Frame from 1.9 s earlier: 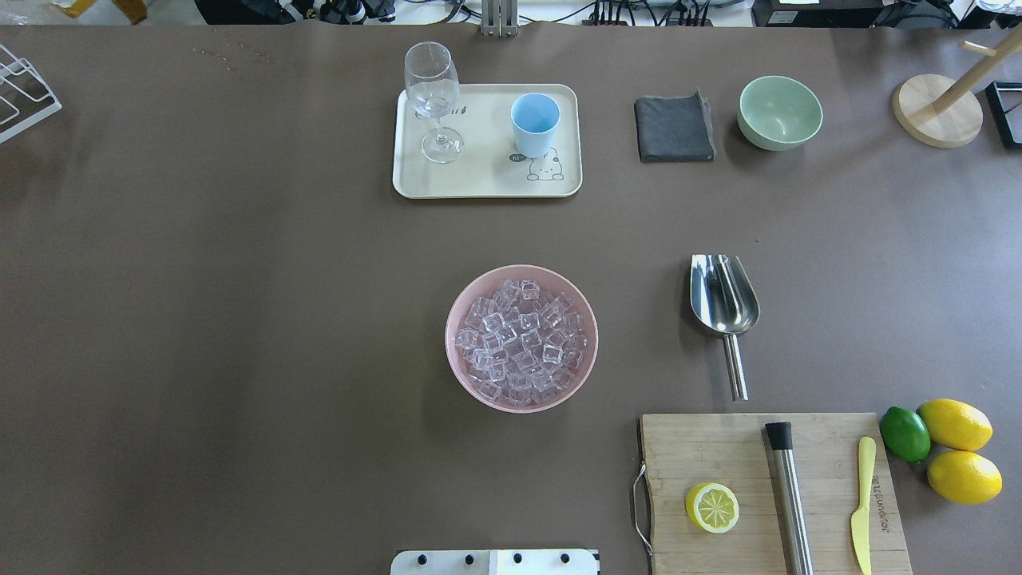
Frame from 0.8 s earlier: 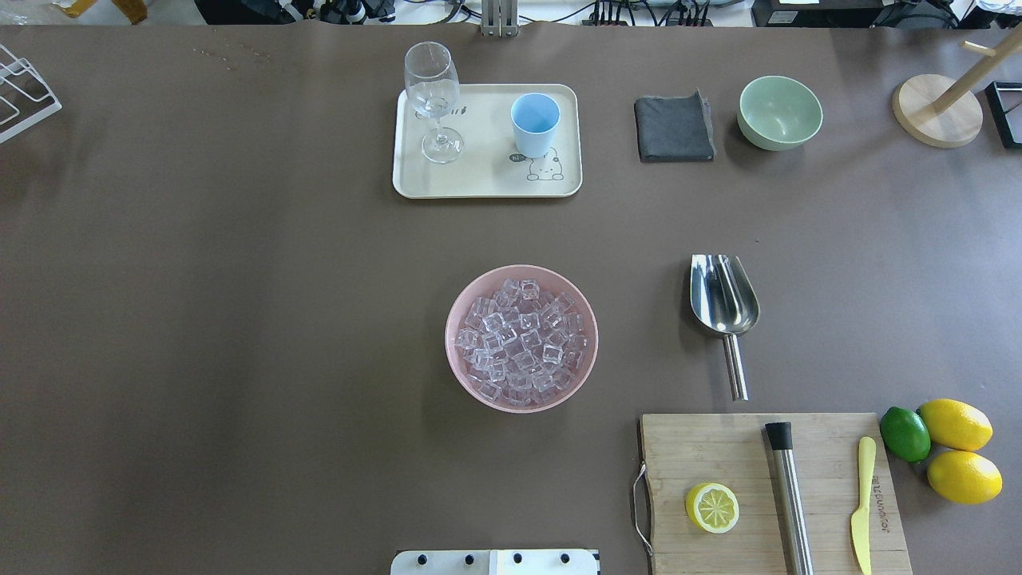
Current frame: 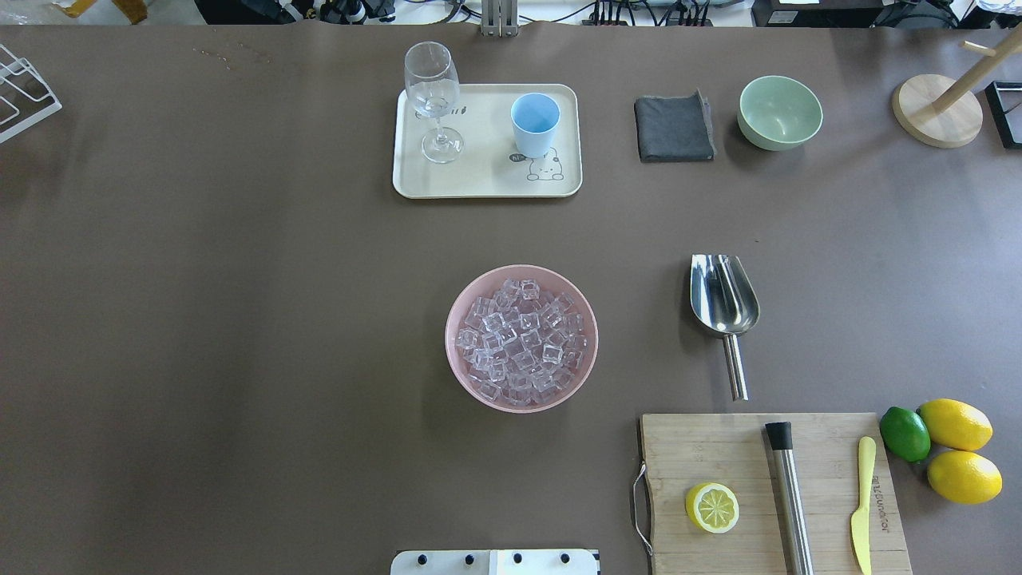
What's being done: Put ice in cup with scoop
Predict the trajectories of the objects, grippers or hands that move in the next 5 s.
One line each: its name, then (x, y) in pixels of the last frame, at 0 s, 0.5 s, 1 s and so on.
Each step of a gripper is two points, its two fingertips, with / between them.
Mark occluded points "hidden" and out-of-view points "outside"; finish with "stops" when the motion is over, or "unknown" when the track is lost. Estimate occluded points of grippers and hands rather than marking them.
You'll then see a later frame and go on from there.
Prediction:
robot's left gripper: outside outside outside outside outside outside/(36, 296) (96, 298)/(116, 340) (193, 322)/(202, 378) (290, 316)/(291, 375) (341, 301)/(329, 363) (381, 313)/(372, 374)
robot's right gripper: (955, 285)/outside (822, 321)/(891, 333) (757, 337)/(823, 343) (732, 372)/(796, 372) (718, 381)/(778, 380) (714, 383)/(769, 382) (716, 385)/(762, 385) (716, 388)/(758, 388) (719, 389)/(752, 389) stops

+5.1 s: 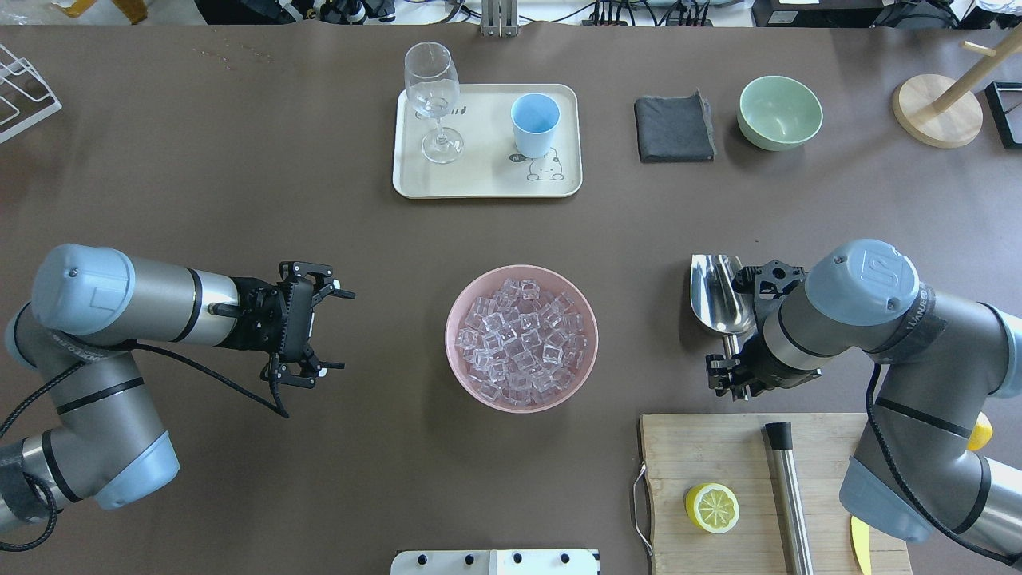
metal scoop: (727, 313) (727, 313) (725, 313) (744, 275) (765, 231) (782, 196) (771, 195) (760, 200) (743, 224) (714, 269) (686, 315)
robot's left gripper: (386, 315)/(377, 376) (410, 332)/(401, 393) (420, 336)/(415, 395) (431, 314)/(429, 373) (430, 316)/(428, 375) (429, 319)/(426, 377) (429, 315)/(425, 374) (434, 316)/(433, 373) (439, 320)/(437, 378) stops
robot's right gripper: (719, 390)/(747, 390) (722, 390)/(743, 390) (724, 388)/(738, 388) (722, 383)/(736, 383) (764, 327)/(779, 325) (825, 266)/(838, 260) (833, 263)/(841, 253) (839, 259)/(844, 246) (823, 279)/(826, 264) (818, 320)/(821, 304) (779, 361)/(783, 345)

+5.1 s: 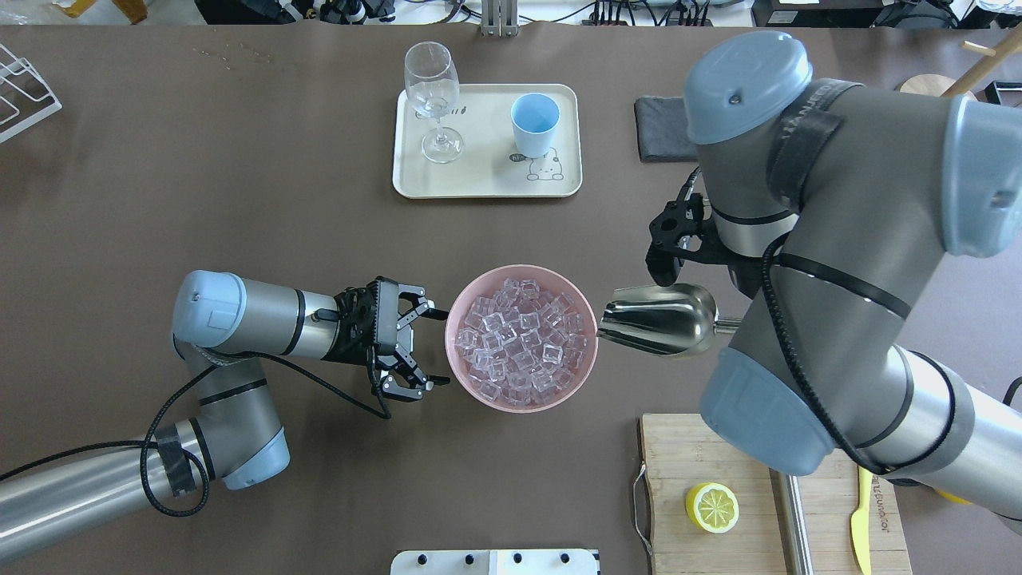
metal scoop: (682, 321) (677, 326) hidden hidden hidden hidden hidden hidden hidden hidden (545, 340)
small cluster of clear ice cubes: (517, 337) (517, 337) (517, 337) (517, 337) hidden hidden hidden hidden hidden (492, 331) (492, 332)
robot's right gripper: (775, 366)/(779, 351) (741, 385)/(747, 369) (713, 375)/(720, 360) (700, 378)/(707, 363) (685, 381)/(692, 366) (678, 381)/(686, 367) (666, 381)/(674, 367) (651, 375)/(658, 361) (636, 368)/(643, 354) (627, 365)/(632, 350) (638, 369)/(643, 354)

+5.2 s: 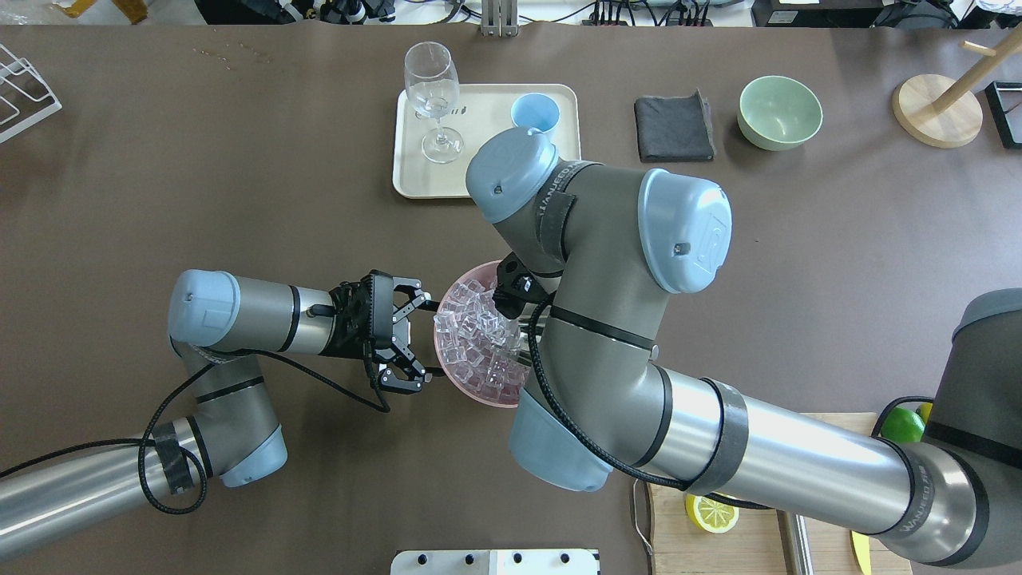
metal scoop: (545, 340) (542, 343) (541, 343) (541, 341) (539, 336) (538, 333) (539, 326) (543, 297) (581, 210) (624, 151) (620, 145)
small cluster of clear ice cubes: (492, 332) (490, 336) (489, 338) (488, 336) (485, 329) (483, 325) (480, 318) (492, 288) (553, 207) (616, 162) (613, 155)
robot's left gripper: (440, 313)/(440, 371) (438, 312)/(439, 369) (437, 310)/(437, 367) (433, 305)/(433, 362) (427, 304)/(428, 361) (419, 305)/(420, 362) (418, 302)/(419, 359) (416, 300)/(417, 356) (395, 282)/(396, 338) (334, 275)/(340, 332) (236, 259)/(252, 313)
robot's right gripper: (640, 371)/(644, 356) (635, 372)/(638, 357) (633, 371)/(636, 356) (635, 366)/(637, 351) (632, 363)/(634, 347) (631, 363)/(633, 347) (634, 353)/(635, 337) (646, 316)/(649, 301) (667, 251)/(675, 238) (682, 229)/(691, 219) (670, 214)/(679, 206)

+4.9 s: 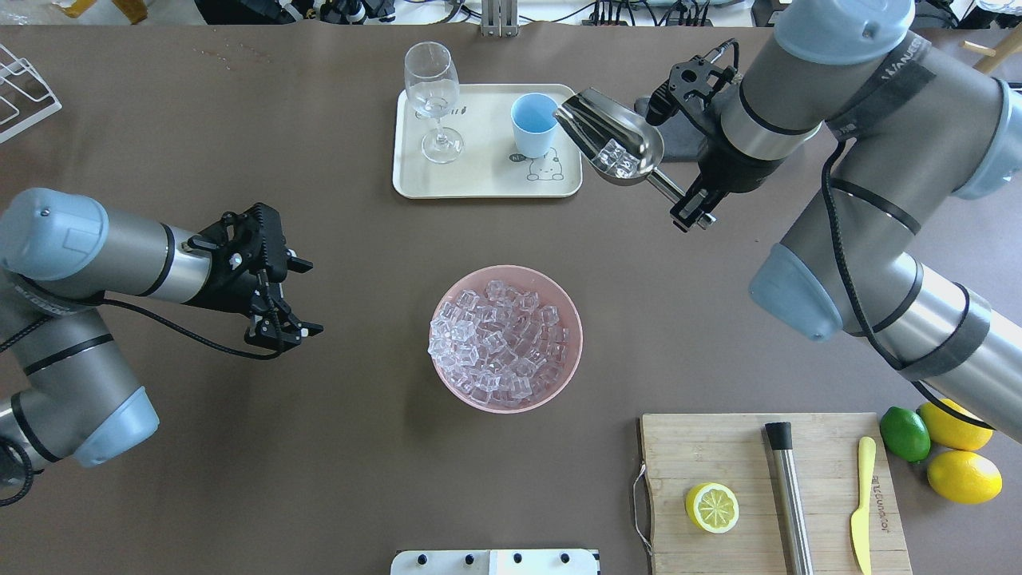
metal scoop: (624, 149) (605, 132) (602, 131) (600, 133) (588, 134) (586, 134) (589, 136) (589, 136) (609, 146) (635, 158) (669, 171)
small cluster of clear ice cubes: (616, 160) (598, 134) (592, 129) (587, 129) (572, 125) (560, 122) (558, 124) (552, 123) hidden hidden hidden
robot's left gripper: (249, 262)/(264, 317) (147, 235)/(176, 285) (35, 201)/(81, 245) outside/(11, 234) outside outside outside outside outside outside outside
robot's right gripper: (672, 218)/(682, 209) (653, 194)/(663, 187) (648, 190)/(660, 184) (640, 184)/(651, 178) (633, 178)/(645, 172) (639, 178)/(651, 172) (640, 179)/(652, 173) (639, 177)/(650, 171) (636, 176)/(648, 170) (647, 183)/(658, 177) (723, 229)/(735, 222)

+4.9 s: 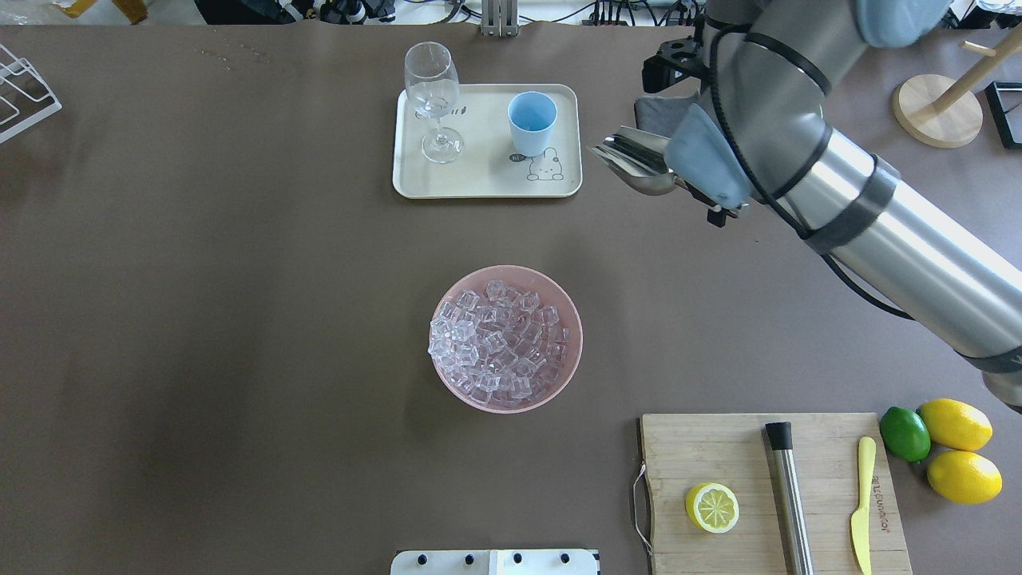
metal scoop: (656, 169) (734, 179) (777, 190) (780, 221) (751, 266) (739, 283) (736, 289) stops
robot's right gripper: (711, 222)/(722, 214) (781, 250)/(795, 244) (805, 257)/(821, 255) (788, 305)/(804, 305) (749, 353)/(764, 353) (741, 363)/(755, 363) (740, 367)/(755, 366) (739, 367)/(753, 366) (739, 366)/(753, 365) (736, 365)/(750, 365) (719, 364)/(757, 362)

